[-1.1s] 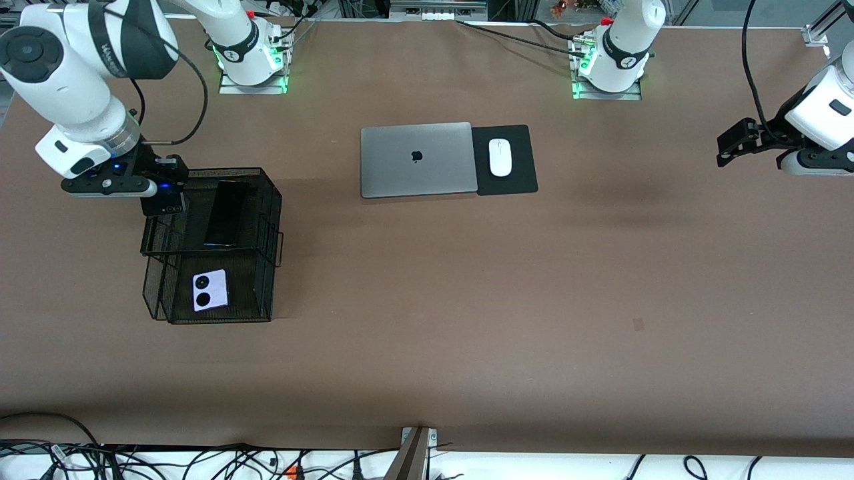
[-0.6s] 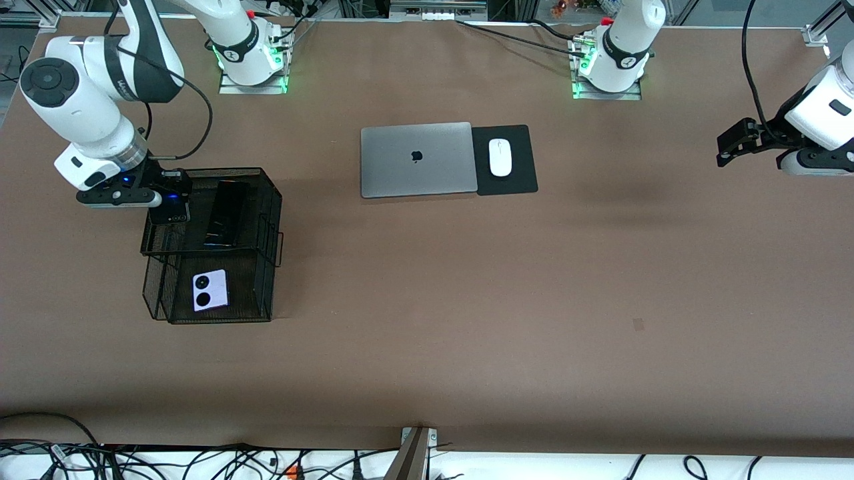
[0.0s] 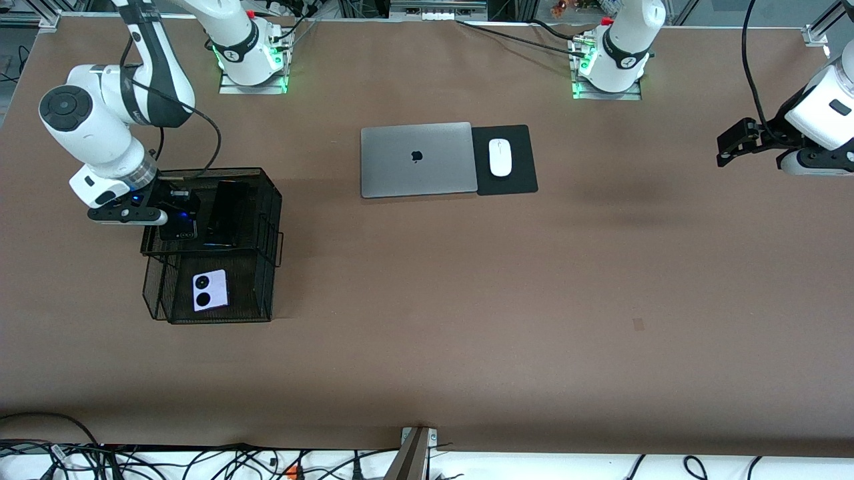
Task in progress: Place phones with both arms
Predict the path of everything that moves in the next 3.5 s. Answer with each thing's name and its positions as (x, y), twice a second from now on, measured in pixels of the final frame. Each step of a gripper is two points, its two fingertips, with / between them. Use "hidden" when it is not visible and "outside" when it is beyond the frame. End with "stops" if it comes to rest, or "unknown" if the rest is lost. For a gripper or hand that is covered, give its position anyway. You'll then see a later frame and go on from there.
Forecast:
robot's right gripper: (157, 217)/(190, 218) (158, 219)/(196, 221) (135, 205)/(178, 208) (93, 162)/(144, 167) (51, 139)/(105, 147) (58, 142)/(112, 149) stops

